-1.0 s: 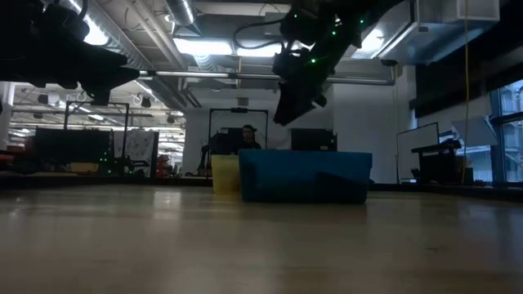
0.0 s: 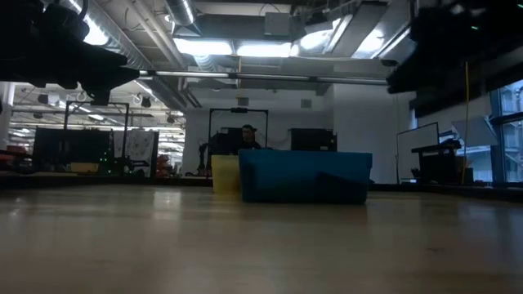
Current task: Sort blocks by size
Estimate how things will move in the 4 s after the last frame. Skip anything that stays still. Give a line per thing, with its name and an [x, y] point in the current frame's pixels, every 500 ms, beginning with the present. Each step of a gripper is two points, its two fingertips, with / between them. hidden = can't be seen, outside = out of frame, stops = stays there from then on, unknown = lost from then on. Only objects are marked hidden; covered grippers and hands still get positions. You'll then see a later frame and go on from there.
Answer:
robot's right gripper: [383, 80]/[385, 89] [414, 66]/[411, 77] [418, 56]/[410, 68] [419, 57]/[408, 68] [411, 80]/[404, 88] stops

